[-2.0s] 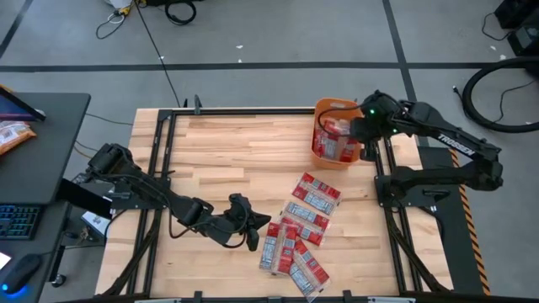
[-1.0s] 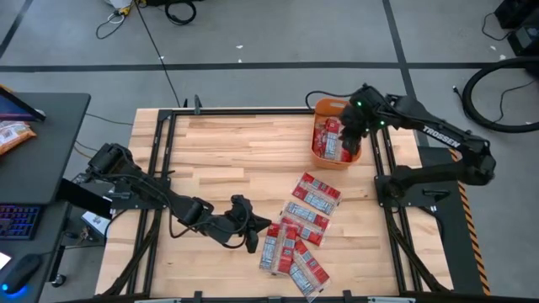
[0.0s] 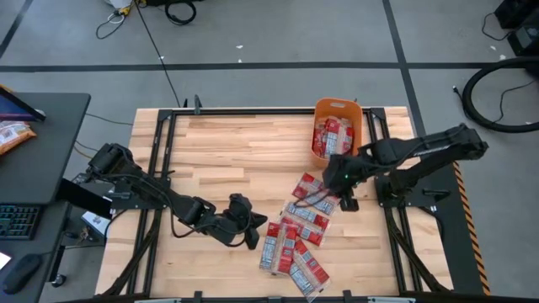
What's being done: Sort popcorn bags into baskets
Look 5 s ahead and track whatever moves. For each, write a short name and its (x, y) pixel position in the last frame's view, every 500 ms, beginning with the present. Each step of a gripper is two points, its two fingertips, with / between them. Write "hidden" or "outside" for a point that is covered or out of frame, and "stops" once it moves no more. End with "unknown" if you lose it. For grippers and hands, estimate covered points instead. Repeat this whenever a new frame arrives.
red popcorn bag: (317, 194) (317, 194) (315, 193) (314, 192) (312, 192) (309, 190) (310, 192) (308, 191) (304, 188) (302, 169) (309, 142)
robot's right gripper: (329, 197)/(328, 190) (349, 217)/(347, 204) (343, 212)/(341, 198) (339, 212)/(336, 200) (333, 209)/(330, 197) (328, 208)/(325, 199) (325, 208)/(323, 205) (320, 204)/(320, 204) (310, 193)/(310, 193) (305, 166)/(305, 166) (317, 129)/(317, 129)

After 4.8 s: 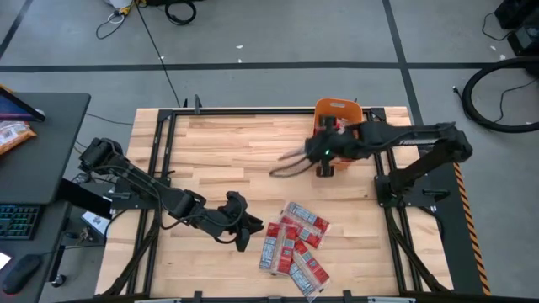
red popcorn bag: (302, 151) (320, 129) (336, 114) (346, 109) (347, 114) (347, 119) (347, 120) hidden hidden (339, 130) (339, 130)
robot's right gripper: (310, 144)/(310, 144) (329, 113)/(329, 113) (343, 101)/(343, 101) (354, 95)/(354, 95) (351, 116)/(351, 116) (350, 122)/(350, 122) (349, 124)/(349, 122) (340, 134)/(341, 130) (320, 155)/(319, 150) (309, 187)/(307, 181) (306, 220)/(303, 214)

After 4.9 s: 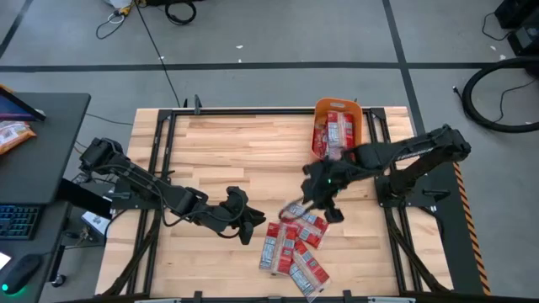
red popcorn bag: (304, 224) (304, 223) (302, 220) (296, 204) (298, 189) (298, 189) (302, 184) stops
red popcorn bag: (278, 249) (278, 249) (278, 249) (278, 249) (278, 249) (276, 248) (248, 225) stops
red popcorn bag: (307, 270) (307, 270) (307, 270) (307, 270) (307, 270) (305, 267) (286, 214) stops
robot's left gripper: (264, 214)/(267, 218) (264, 215)/(266, 220) (264, 218)/(266, 223) (264, 217)/(266, 221) (262, 226)/(264, 230) (265, 218)/(267, 222) (264, 221)/(266, 225) (245, 231)/(248, 235) (234, 226)/(235, 232) (236, 216)/(237, 221) (251, 205)/(253, 214)
robot's right gripper: (306, 212)/(304, 206) (311, 249)/(308, 243) (310, 246)/(308, 241) (303, 218)/(302, 212) (303, 251)/(301, 247) (298, 254)/(297, 253) (283, 204)/(283, 204) (296, 216)/(296, 215) (304, 217)/(304, 216) (309, 210)/(309, 208) (306, 216)/(308, 208)

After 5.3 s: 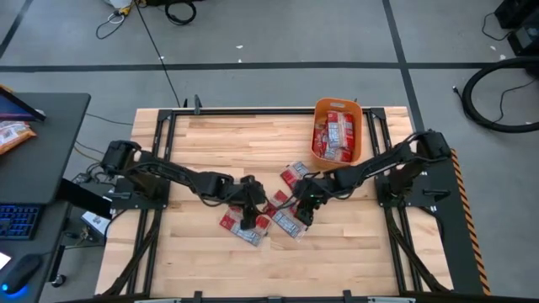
red popcorn bag: (286, 215) (286, 215) (286, 215) (289, 204) (293, 175) (315, 141) (338, 125) (338, 129) stops
robot's left gripper: (263, 201)/(264, 213) (263, 210)/(265, 221) (264, 213)/(266, 223) (255, 206)/(257, 216) (255, 196)/(257, 207) stops
robot's right gripper: (294, 215)/(298, 206) (291, 216)/(295, 208) (291, 211)/(292, 209) (295, 206)/(295, 206) (298, 173)/(298, 173) (318, 136)/(319, 136) (348, 121)/(348, 121) (349, 130)/(353, 128) (352, 113)/(358, 114) (348, 106)/(354, 107) (353, 101)/(359, 101)

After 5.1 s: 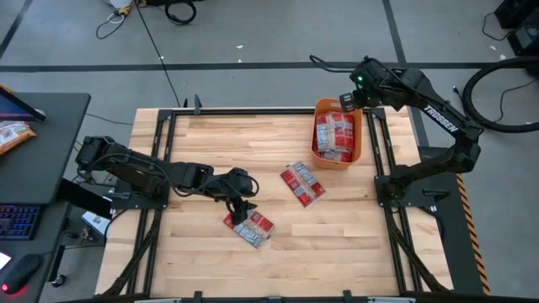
robot's left gripper: (255, 195)/(258, 206) (262, 192)/(264, 203) (274, 187)/(276, 197) (276, 192)/(278, 198) (248, 226)/(250, 235) (222, 211)/(226, 221) (224, 218)/(224, 230) (234, 223)/(230, 234) (234, 222)/(230, 232) (235, 220)/(232, 228) (233, 224)/(233, 225)
robot's right gripper: (356, 99)/(362, 97) (338, 114)/(342, 111) (316, 147)/(319, 143) (307, 172)/(310, 167) (308, 185)/(311, 181) (297, 194)/(299, 189) (295, 199)/(297, 195) (296, 202)/(298, 197) stops

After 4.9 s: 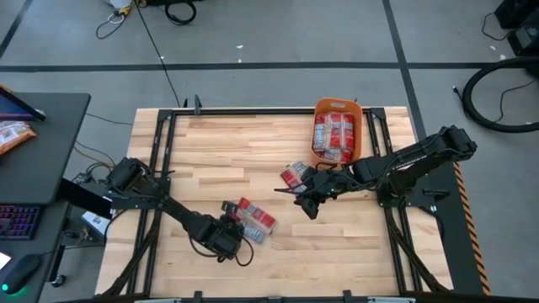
red popcorn bag: (252, 221) (251, 218) (251, 216) (254, 212) (257, 210) (260, 208) (273, 192) (305, 146) (332, 117) (346, 112) (346, 120)
robot's left gripper: (233, 223)/(233, 225) (232, 227)/(232, 227) (238, 222)/(238, 222) (242, 216)/(242, 216) (247, 215)/(247, 215) (250, 210)/(251, 212) (245, 194)/(248, 202) (243, 185)/(247, 193) stops
robot's right gripper: (294, 203)/(296, 199) (291, 210)/(291, 205) (279, 220)/(278, 209) (271, 224)/(268, 208) (270, 212)/(269, 206) (273, 207)/(273, 206) (289, 193)/(290, 191) (317, 151)/(318, 150) (340, 130)/(341, 130) (349, 128)/(351, 128) (352, 132)/(355, 133)

